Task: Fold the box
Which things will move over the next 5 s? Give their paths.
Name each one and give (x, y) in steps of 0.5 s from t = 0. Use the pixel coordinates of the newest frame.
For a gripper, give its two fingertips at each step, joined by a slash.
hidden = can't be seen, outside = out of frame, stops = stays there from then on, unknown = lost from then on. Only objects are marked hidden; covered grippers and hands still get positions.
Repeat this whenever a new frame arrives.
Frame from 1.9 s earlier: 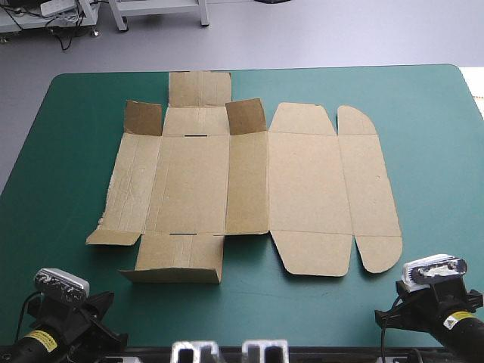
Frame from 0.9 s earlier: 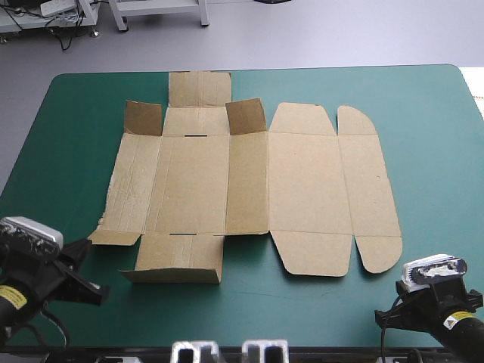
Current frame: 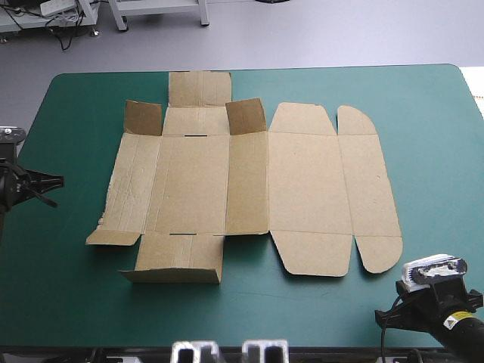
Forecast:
brown cardboard box: (248, 181) (248, 181) (248, 181) (248, 181) (248, 181) (252, 181) (254, 180) (250, 183) (262, 197) (267, 214) (267, 224)
left gripper: (30, 175)/(35, 181) (80, 191)/(81, 197) (92, 191)/(90, 197) (104, 193)/(100, 199) (119, 198)/(112, 204) (136, 199)/(127, 206) (146, 198)/(138, 204) (140, 187)/(135, 192) (157, 163)/(153, 164) (194, 140)/(191, 137) (215, 128)/(214, 122)
right gripper: (396, 284)/(402, 281) (396, 284)/(402, 281) (396, 284)/(402, 281) (396, 284)/(402, 281) (396, 284)/(402, 281) (396, 284)/(402, 281) (396, 284)/(402, 281) (396, 284)/(402, 281) (396, 284)/(402, 281) (396, 282)/(402, 279) (407, 270)/(414, 267)

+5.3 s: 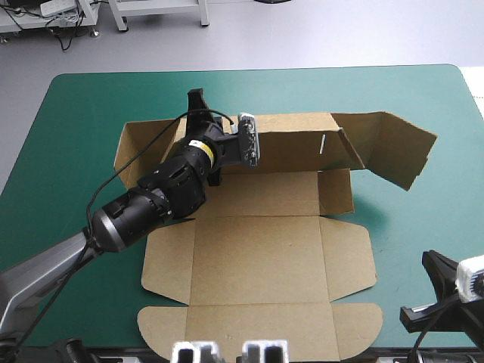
brown cardboard box: (265, 225) (263, 230) (262, 236) (260, 240) (258, 240) (254, 241) (252, 241) (251, 242) (251, 242) (252, 240) (259, 234)
left gripper: (215, 130)/(214, 123) (214, 137)/(214, 129) (214, 144)/(214, 136) (213, 149)/(214, 141) (215, 149)/(215, 141) (215, 149)/(215, 140) (214, 148)/(215, 140) (216, 149)/(216, 140) (217, 149)/(218, 141) (219, 150)/(220, 141) (221, 151)/(222, 141)
right gripper: (423, 256)/(431, 252) (404, 202)/(409, 198) (385, 148)/(388, 144) (368, 112)/(369, 108) (360, 148)/(360, 144) (358, 172)/(358, 168) (348, 206)/(348, 202) (334, 205)/(338, 201) (320, 203)/(328, 199) (310, 193)/(322, 188) (317, 164)/(329, 160)

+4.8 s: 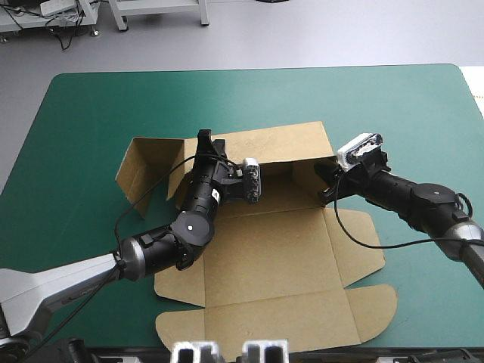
brown cardboard box: (259, 234) (259, 234) (259, 234) (264, 235) (264, 240) (263, 244) (271, 244) (276, 240) (278, 237) stops
left gripper: (220, 149)/(221, 141) (222, 154)/(223, 141) (229, 157)/(231, 137) (259, 167)/(261, 150) (209, 139)/(214, 131) (131, 99)/(136, 102) (128, 110)/(132, 113) (124, 114)/(128, 118) (121, 127)/(124, 132) (121, 149)/(122, 152) (131, 151)/(132, 155)
right gripper: (315, 167)/(328, 162) (320, 160)/(330, 158) (320, 160)/(330, 158) (321, 160)/(331, 158) (320, 160)/(330, 157) (318, 158)/(329, 155) (316, 153)/(328, 150) (315, 140)/(331, 140) (323, 131)/(343, 134) (333, 133)/(355, 136) (321, 148)/(339, 146)

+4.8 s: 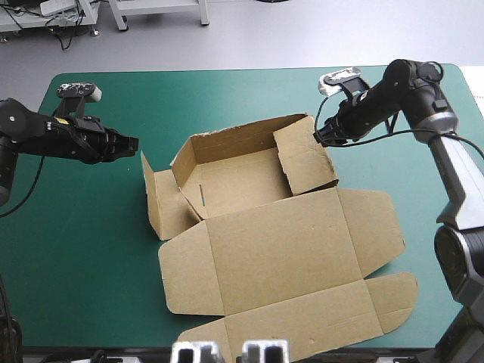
brown cardboard box: (278, 237) (279, 235) (277, 210) (269, 138) (268, 124) (268, 125) (269, 129) (269, 138) (266, 133) (259, 126) (245, 125)
left gripper: (131, 150)/(132, 154) (131, 151)/(132, 155) (108, 105)/(108, 110) (92, 101)/(93, 106) (100, 89)/(101, 93) (121, 83)/(122, 87) (130, 74)/(131, 78) (137, 73)/(138, 76) (149, 77)/(150, 81) (157, 84)/(157, 89) (150, 90)/(150, 97)
right gripper: (323, 144)/(345, 143) (317, 155)/(329, 153) (315, 122)/(326, 119) (343, 53)/(354, 51) (352, 34)/(362, 33) (350, 31)/(360, 30) (339, 34)/(349, 34) (316, 46)/(327, 44) (313, 41)/(324, 40) (311, 35)/(323, 34) (297, 40)/(308, 39)

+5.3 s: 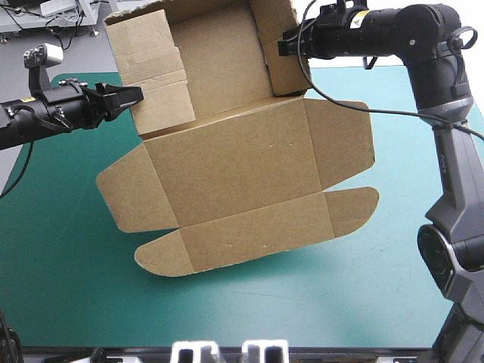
brown cardboard box: (233, 131) (235, 140) (237, 193) (243, 217) (251, 230) (255, 233) (259, 235) (260, 235) stops
left gripper: (141, 92)/(140, 101) (133, 86)/(128, 95) (154, 114)/(147, 121) (173, 137)/(164, 141) (190, 156)/(180, 159) (198, 164)/(182, 163) (205, 171)/(183, 167) (206, 166)/(183, 168) (205, 129)/(184, 134) (189, 92)/(170, 103) (166, 136)/(154, 146)
right gripper: (280, 51)/(291, 49) (286, 57)/(297, 56) (293, 106)/(304, 105) (299, 135)/(310, 133) (304, 156)/(315, 154) (303, 156)/(319, 153) (301, 154)/(323, 152) (300, 144)/(323, 144) (299, 127)/(322, 129) (297, 116)/(320, 120) (299, 127)/(318, 129)

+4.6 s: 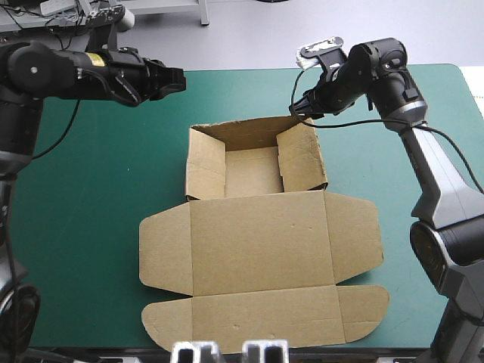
brown cardboard box: (260, 235) (265, 236) (269, 238) (313, 225) (385, 201) (399, 196) (401, 198) stops
left gripper: (183, 82)/(165, 95) (159, 156)/(150, 166) (134, 230)/(135, 236) (125, 260)/(129, 264) (125, 257)/(130, 261) (126, 256)/(130, 260) (126, 256)/(130, 260) (121, 251)/(126, 255) (114, 254)/(120, 257) (109, 279)/(114, 282) (109, 289)/(115, 292)
right gripper: (296, 114)/(319, 118) (300, 132)/(318, 133) (304, 150)/(317, 148) (358, 151)/(369, 149) (450, 140)/(462, 140) (458, 132)/(479, 132) (461, 117)/(482, 119) (446, 97)/(468, 100) (420, 112)/(443, 112) (410, 201)/(429, 196) (413, 262)/(423, 257)

